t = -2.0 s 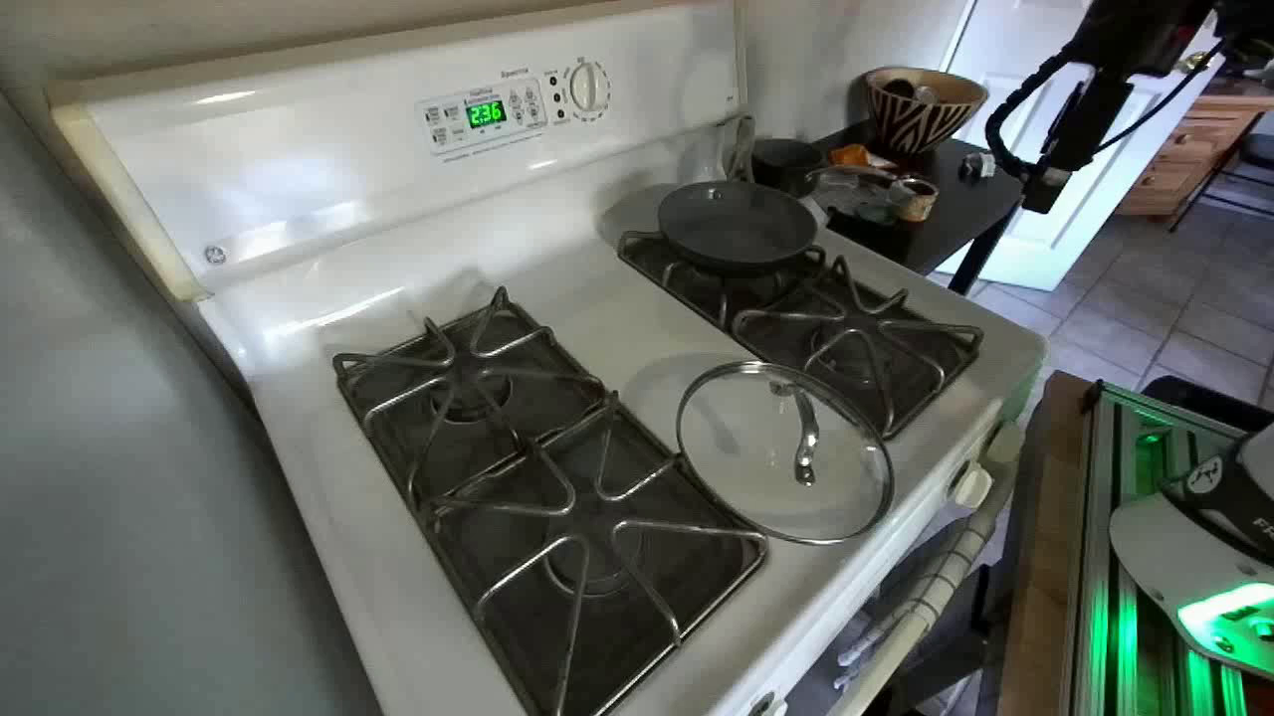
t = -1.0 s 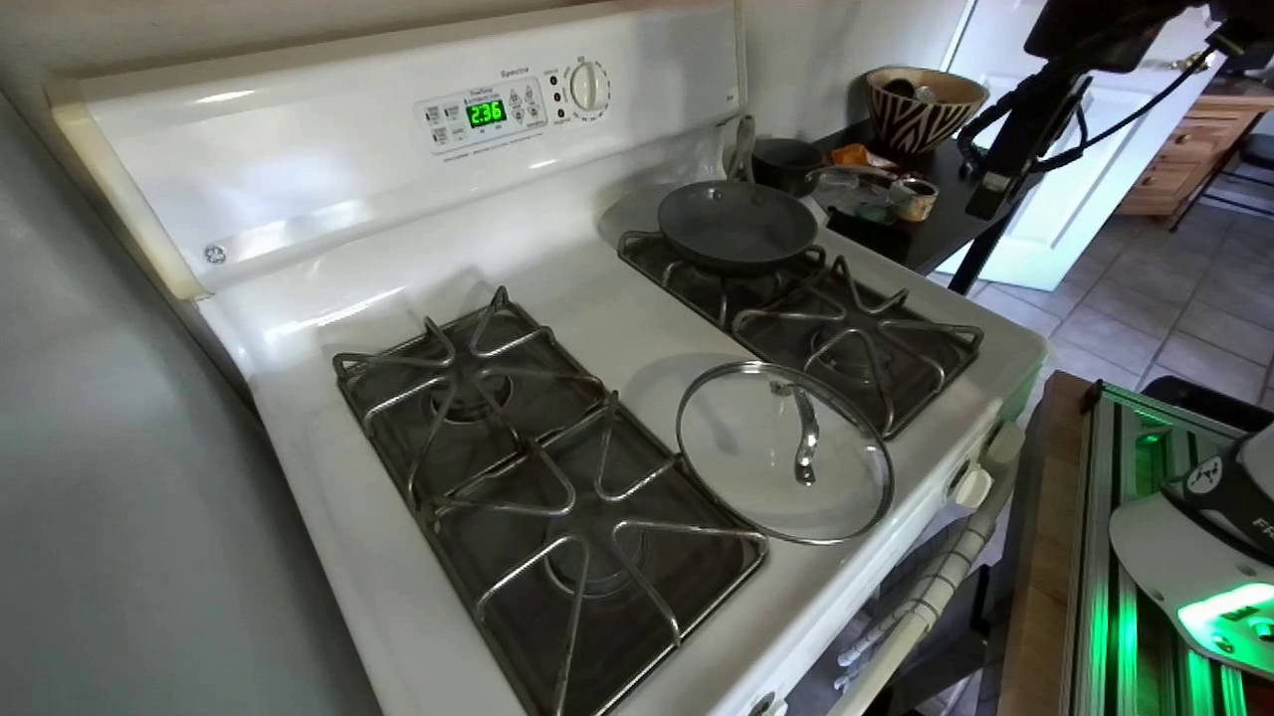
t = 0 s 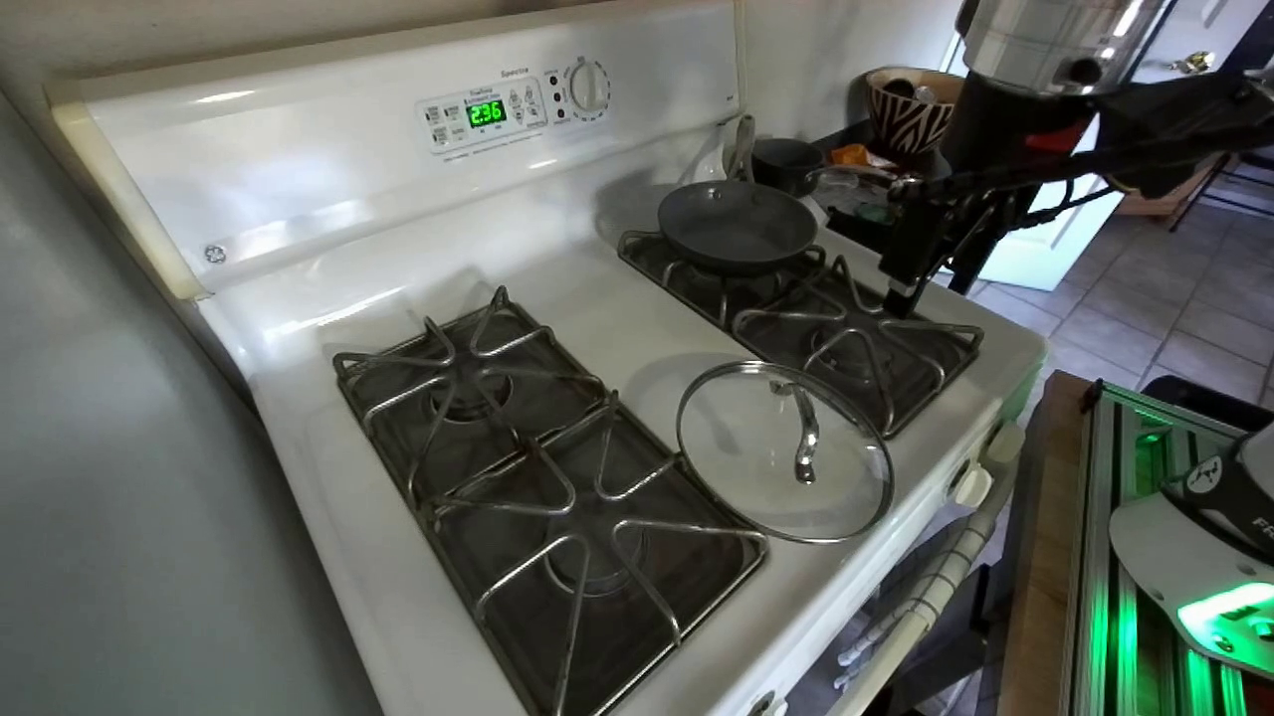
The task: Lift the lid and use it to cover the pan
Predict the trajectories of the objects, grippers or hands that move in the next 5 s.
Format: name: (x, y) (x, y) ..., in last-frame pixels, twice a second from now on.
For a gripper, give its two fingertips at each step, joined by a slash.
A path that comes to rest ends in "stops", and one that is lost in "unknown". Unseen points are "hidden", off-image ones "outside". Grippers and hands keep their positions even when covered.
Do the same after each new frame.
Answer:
glass lid with metal handle: (784, 450) (784, 450) (784, 450) (784, 449) (783, 447) (781, 445) (778, 444) (771, 445) (756, 432) (743, 380) (735, 307)
gripper: (957, 273)/(898, 312) (925, 294)/(858, 327) (882, 348)/(810, 381) (851, 378)/(778, 409) (823, 397)/(758, 424) (807, 409)/(757, 429) (786, 412)/(774, 416) (781, 418)/(780, 418) (772, 409)/(771, 409) (751, 378)/(750, 378) (762, 293)/(761, 293)

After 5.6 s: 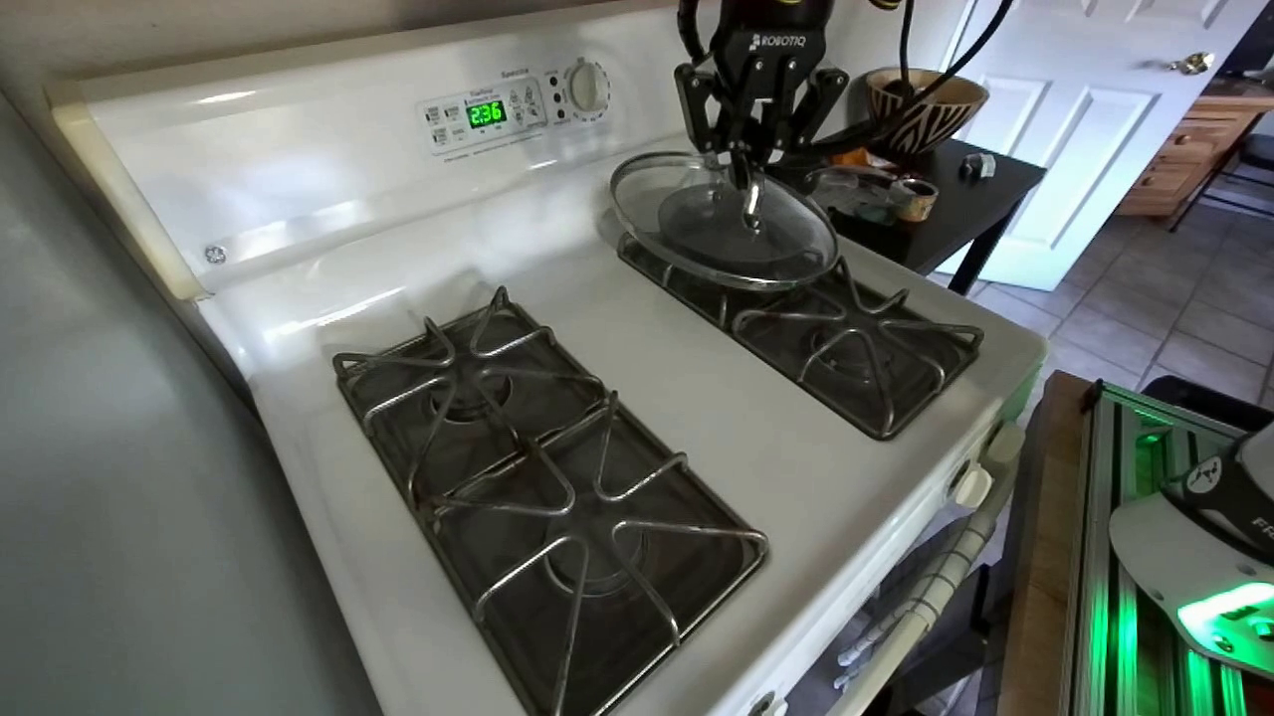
glass lid with metal handle: (725, 219) (708, 210) (691, 202) (698, 201) (710, 201) (720, 208) (729, 207) stops
gripper: (742, 187)/(741, 187) (738, 197)/(737, 198) (706, 177)/(705, 177) (710, 171)/(709, 171) (722, 176)/(721, 176) (730, 189)/(729, 189) (738, 186)/(737, 186) stops

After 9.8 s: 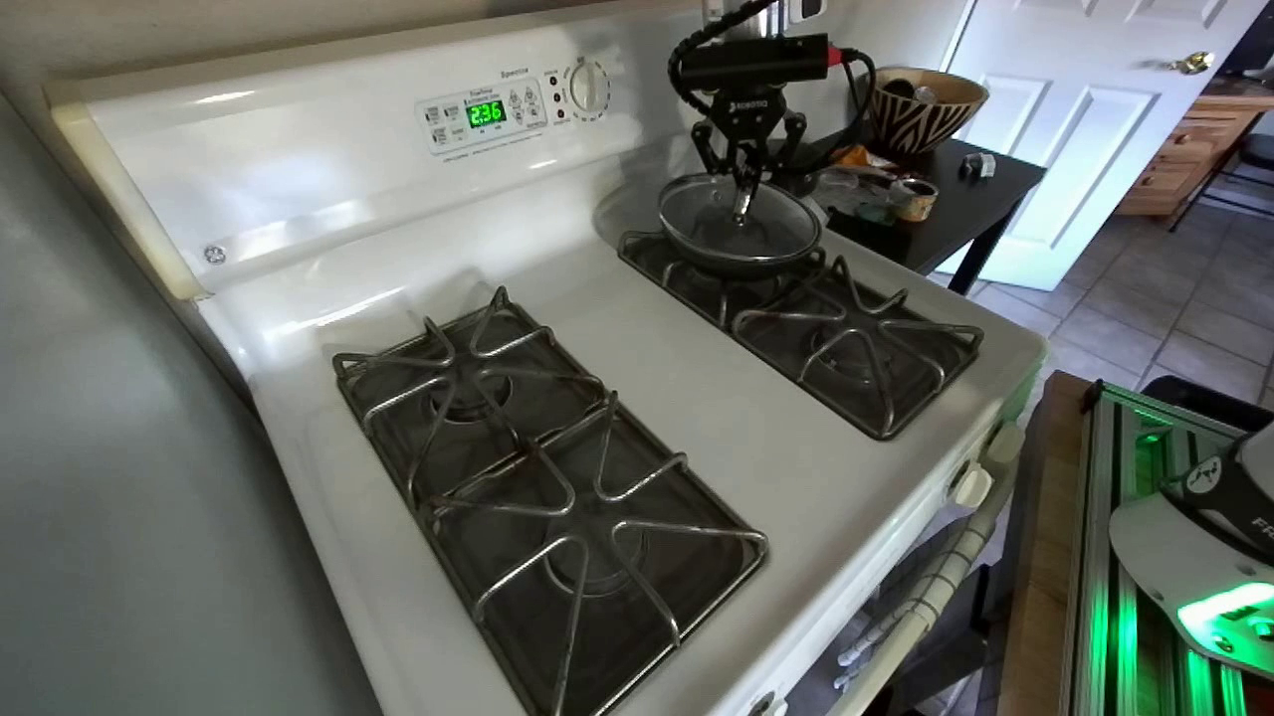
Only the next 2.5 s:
gripper: (751, 196)/(750, 196) (759, 197)/(758, 197) (763, 194)/(746, 196) (782, 183)/(721, 189) (787, 128)/(713, 139) (795, 46)/(721, 62)

